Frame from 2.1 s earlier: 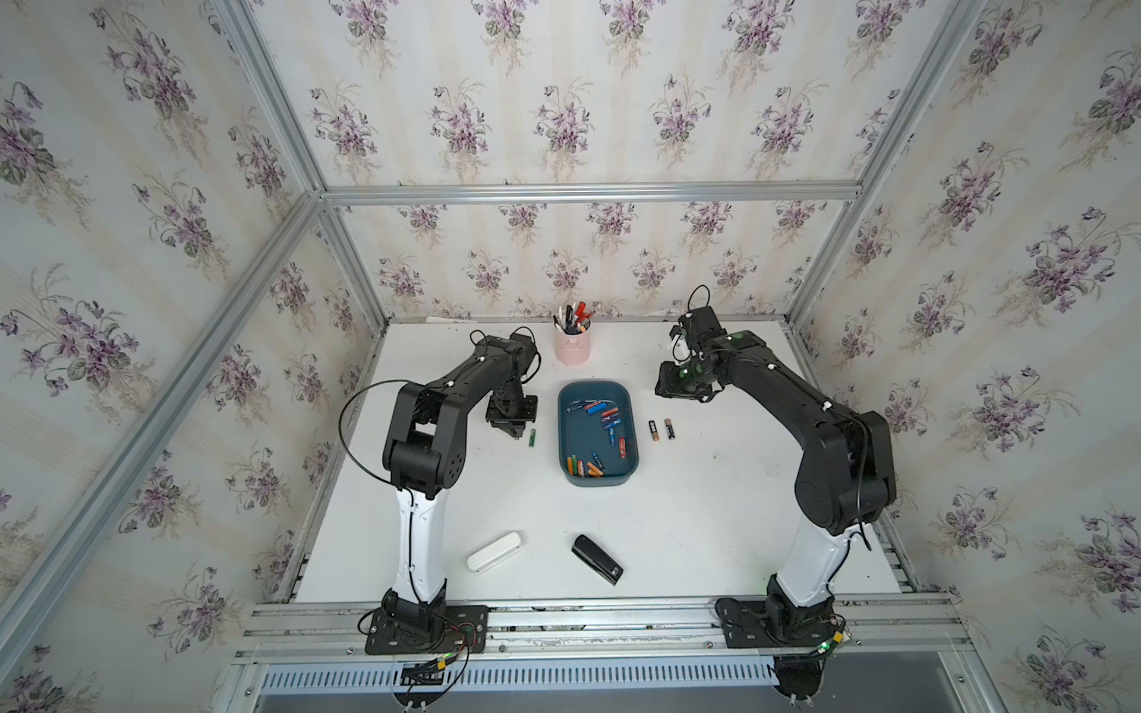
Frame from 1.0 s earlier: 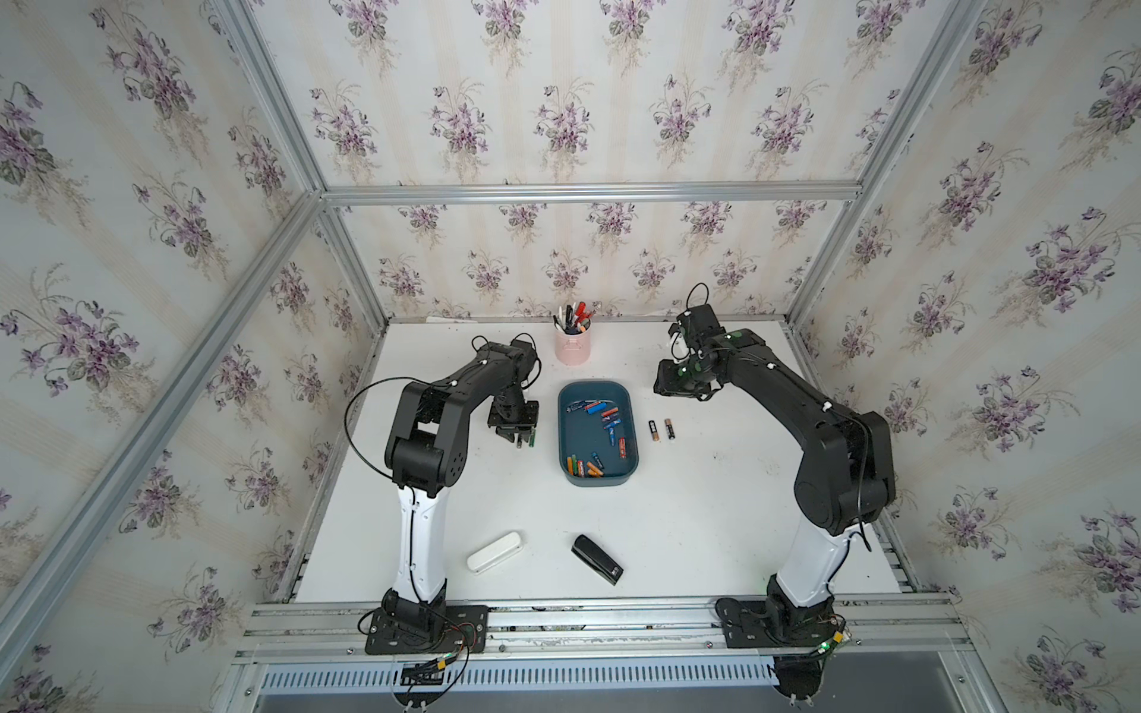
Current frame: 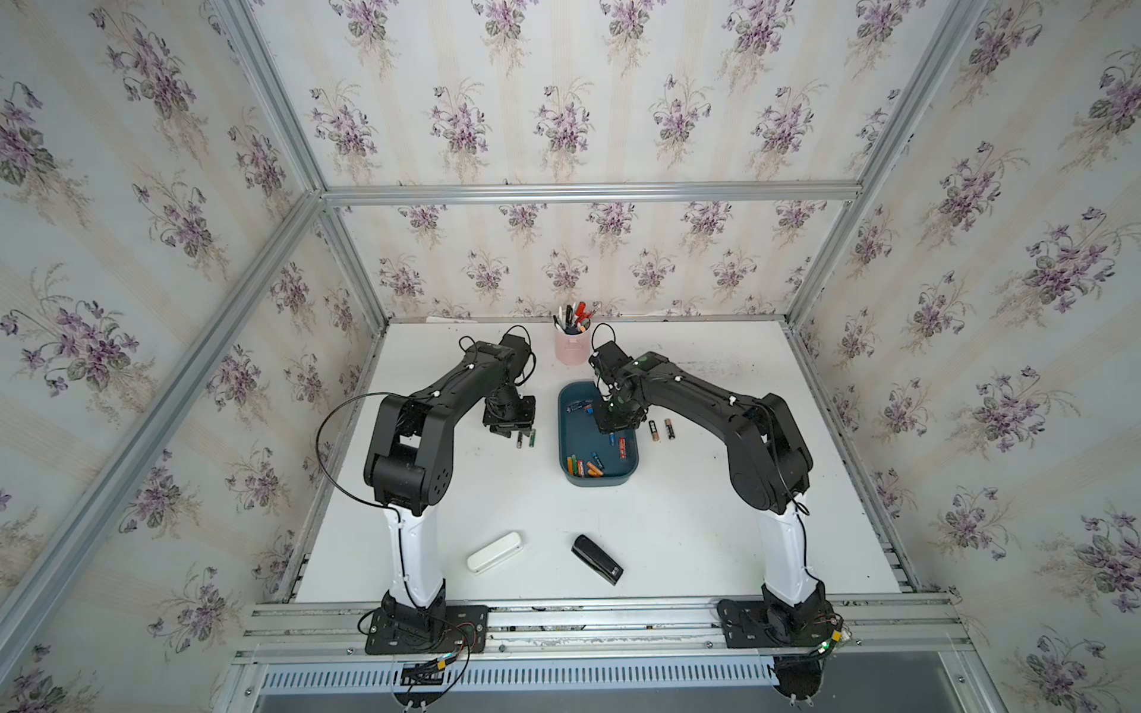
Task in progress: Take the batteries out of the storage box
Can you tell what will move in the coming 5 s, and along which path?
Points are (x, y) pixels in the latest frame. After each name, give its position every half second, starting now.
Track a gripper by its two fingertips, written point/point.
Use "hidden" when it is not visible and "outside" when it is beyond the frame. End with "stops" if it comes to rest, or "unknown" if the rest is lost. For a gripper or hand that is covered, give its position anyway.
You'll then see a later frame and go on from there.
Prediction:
blue battery: (610, 435) (610, 435) (609, 436) (608, 431) (610, 418) (642, 399) (668, 411) (680, 425) stops
robot's left gripper: (510, 435)/(528, 435) (510, 437)/(528, 437) (510, 435)/(528, 434) (513, 429)/(531, 428) (514, 433)/(532, 433) (514, 432)/(532, 432) (513, 431)/(532, 431) (513, 432)/(532, 432) (513, 432)/(532, 432) (513, 429)/(532, 429) (548, 402)/(569, 407)
robot's right gripper: (600, 430)/(614, 427) (603, 437)/(616, 434) (603, 439)/(608, 437) (595, 430)/(599, 429) (595, 411)/(599, 411) (639, 395)/(643, 395) (678, 412)/(682, 412) (679, 421)/(683, 421) (680, 427)/(685, 427) (679, 424)/(687, 423) (676, 402)/(686, 402)

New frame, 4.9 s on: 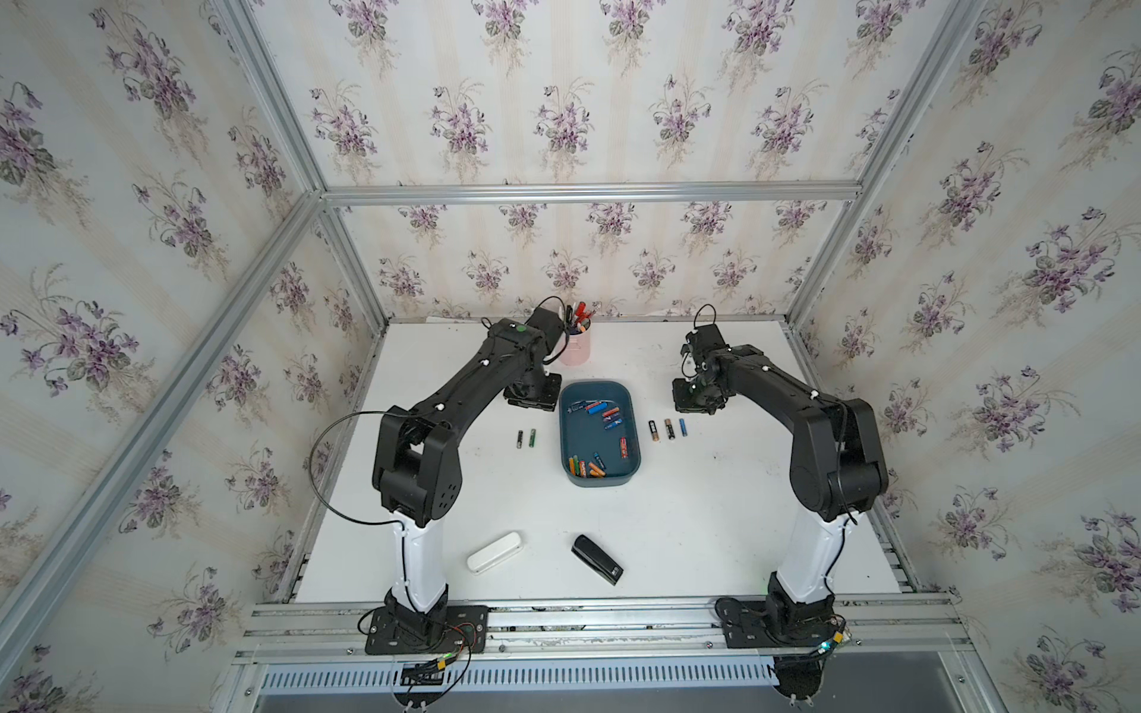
blue battery: (613, 422) (613, 422) (613, 422) (613, 422) hidden hidden hidden hidden (505, 437) stops
robot's left gripper: (530, 405)/(551, 409) (595, 409)/(614, 414) (609, 420)/(624, 424) (606, 423)/(619, 427) (603, 424)/(610, 427) (600, 426)/(605, 427) (586, 413)/(591, 414) (510, 428)/(516, 427) (505, 439)/(510, 438) stops

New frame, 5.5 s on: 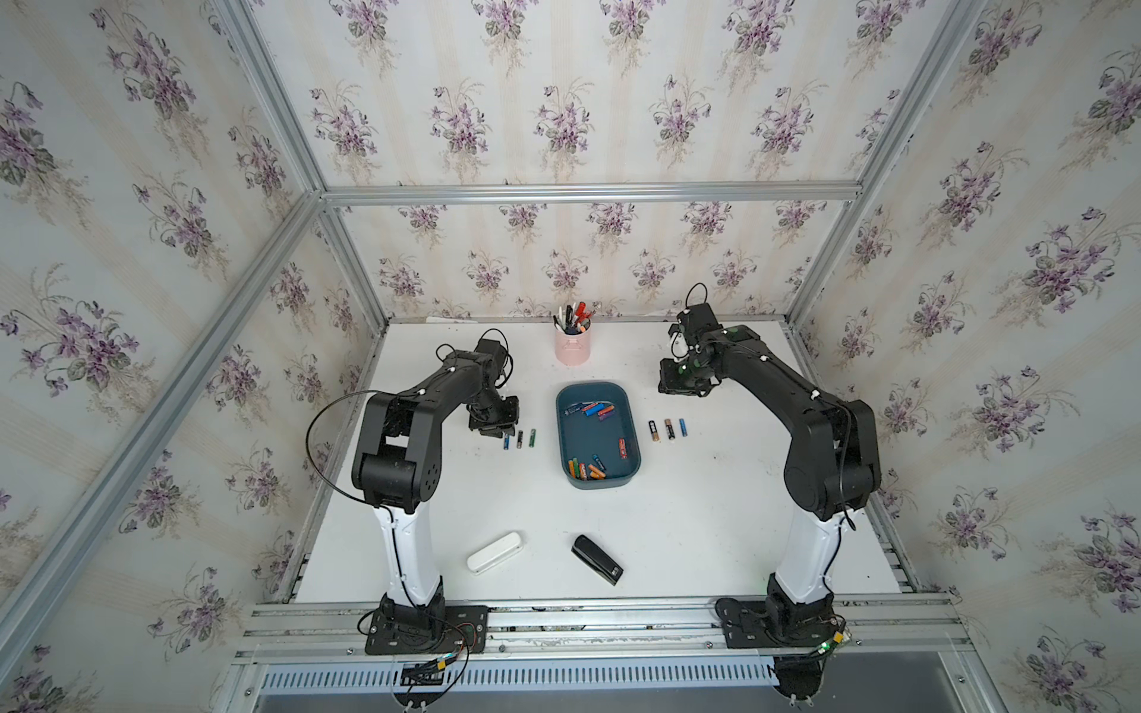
teal storage box: (597, 433) (597, 433) (597, 433) (601, 435) (594, 440) (573, 433) (587, 421) (601, 417) (598, 430) stops
orange battery: (594, 469) (594, 469) (594, 469) (597, 471) (588, 476) (579, 470) (607, 449) (603, 434) (585, 438) stops
red-orange battery: (622, 447) (622, 447) (622, 447) (626, 451) (620, 462) (594, 450) (613, 432) (601, 430) (579, 438) stops
robot's left gripper: (502, 435)/(514, 434) (494, 429)/(507, 428) (537, 419)/(559, 420) (562, 418)/(570, 419) (564, 421)/(566, 421) (550, 399)/(552, 399) (552, 415)/(554, 414) (578, 410)/(579, 409) (566, 415)/(568, 414) (560, 424)/(567, 423) (542, 396)/(563, 393)
robot's right gripper: (658, 389)/(668, 389) (594, 400)/(604, 398) (623, 374)/(636, 373) (673, 383)/(685, 383) (676, 385)/(687, 385) (679, 384)/(690, 385) (684, 381)/(695, 382) (688, 372)/(699, 373) (688, 373)/(699, 375) (675, 383)/(686, 384) (622, 408)/(633, 407)

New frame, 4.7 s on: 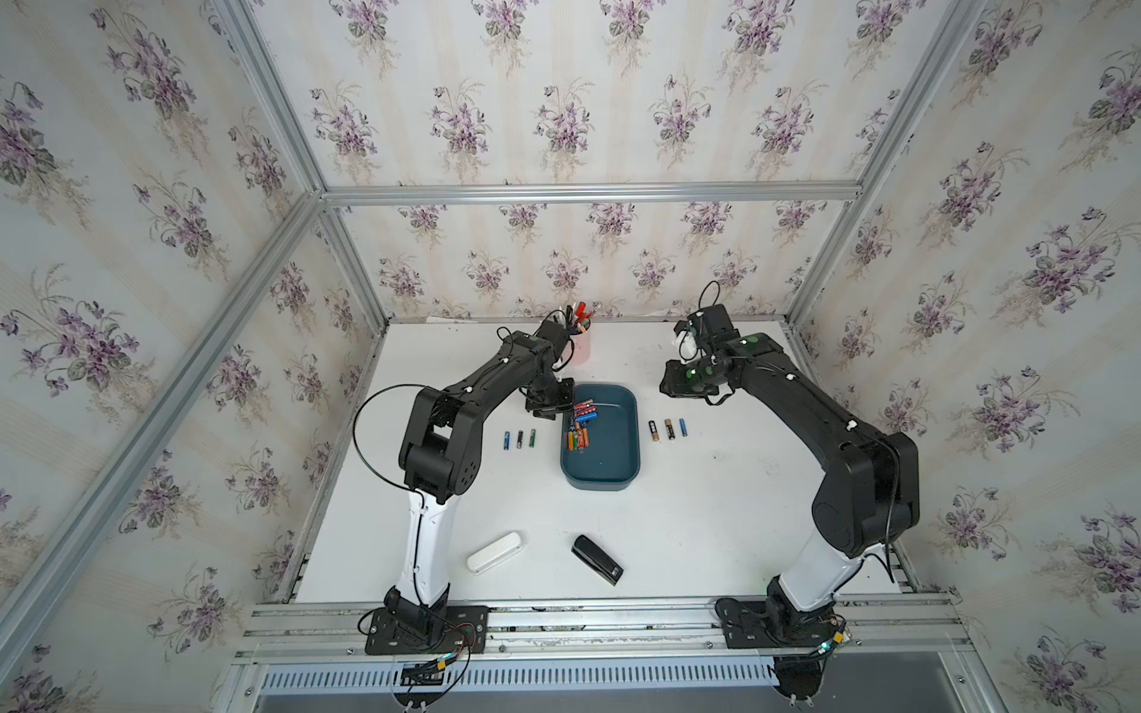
orange battery: (585, 437) (585, 437) (585, 437) (585, 437) (587, 434) (596, 421) (635, 412) (690, 413) (695, 420) stops
robot's left gripper: (555, 416)/(573, 414) (521, 408)/(542, 404) (501, 437)/(523, 433) (502, 434)/(524, 430) (501, 428)/(523, 426) (508, 426)/(530, 426) (510, 424)/(532, 424) (513, 426)/(534, 426) (513, 424)/(537, 423) (514, 424)/(538, 424) (521, 413)/(545, 414)
robot's right gripper: (660, 389)/(671, 389) (595, 421)/(606, 420) (580, 434)/(591, 433) (585, 439)/(594, 437) (589, 436)/(592, 435) (589, 421)/(593, 421) (645, 396)/(649, 396) (686, 413)/(689, 413) (694, 415)/(698, 415) stops

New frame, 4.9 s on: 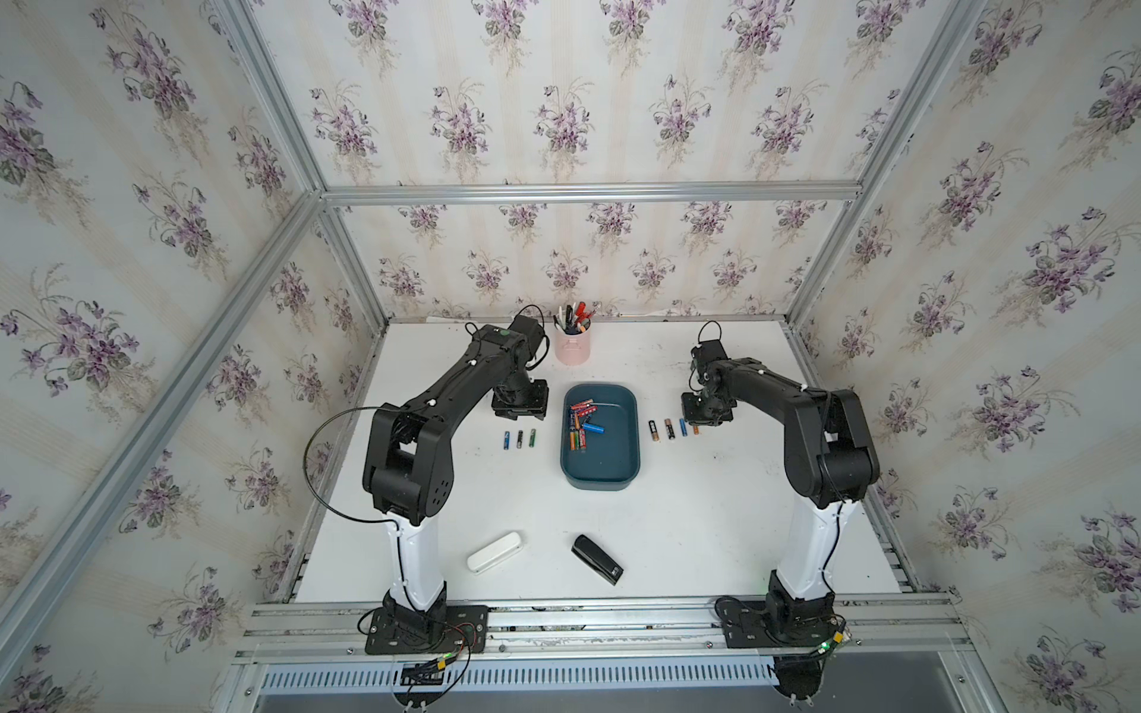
red-orange battery: (579, 438) (579, 438) (579, 438) (579, 438) (579, 438) (579, 438) (581, 438) (576, 422) hidden (492, 438) (494, 438)
robot's left gripper: (518, 417)/(543, 417) (546, 402)/(571, 410) (573, 423)/(592, 433) (577, 438)/(589, 444) (579, 442)/(588, 447) (582, 444)/(591, 448) (587, 447)/(592, 448) (588, 422)/(593, 423) (512, 429)/(517, 428) (493, 441)/(498, 441) (490, 447)/(495, 447)
robot's right gripper: (691, 422)/(699, 422) (686, 403)/(697, 403) (684, 388)/(696, 389) (685, 384)/(696, 385) (684, 383)/(696, 384) (685, 383)/(697, 384) (681, 388)/(692, 388) (664, 389)/(676, 389) (649, 389)/(661, 389) stops

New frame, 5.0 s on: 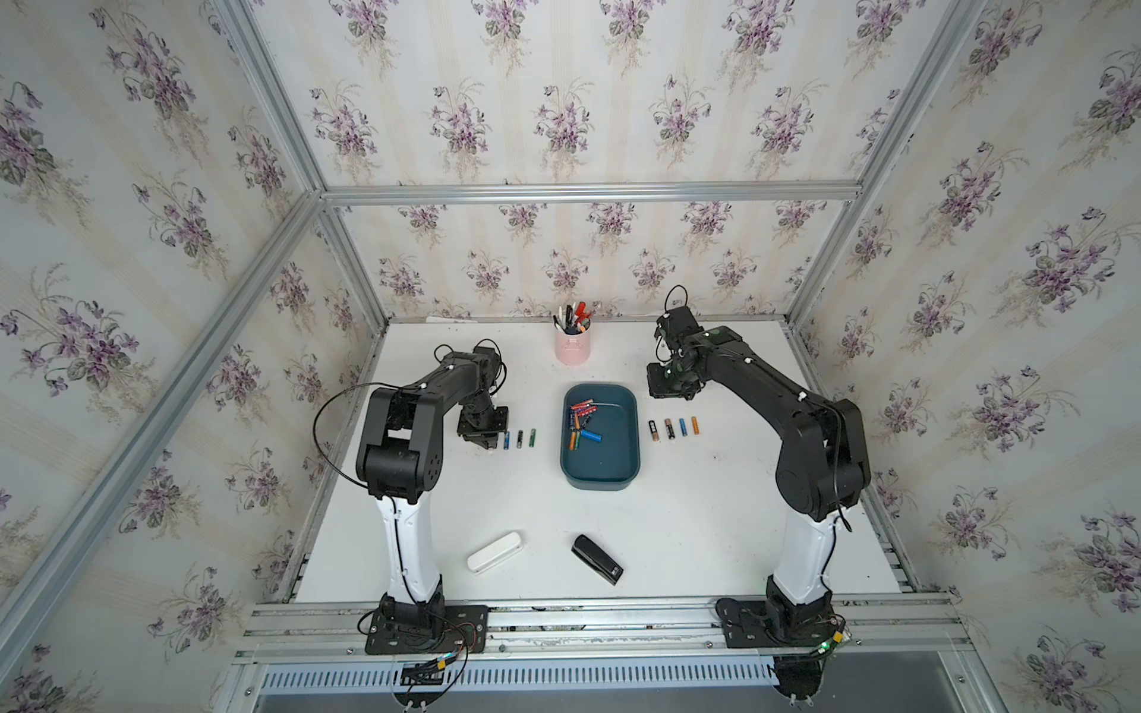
blue battery: (590, 435) (590, 435) (590, 435) (590, 435) (590, 435) (590, 435) (590, 430) (644, 422) (699, 414) (710, 420) (710, 424)
robot's right gripper: (651, 393)/(663, 392) (647, 390)/(659, 390) (616, 407)/(628, 403) (589, 432)/(600, 426) (586, 439)/(596, 434) (589, 441)/(596, 437) (590, 425)/(595, 423) (640, 389)/(645, 388) (699, 409)/(705, 408) (706, 419)/(712, 419) (706, 425)/(711, 425)

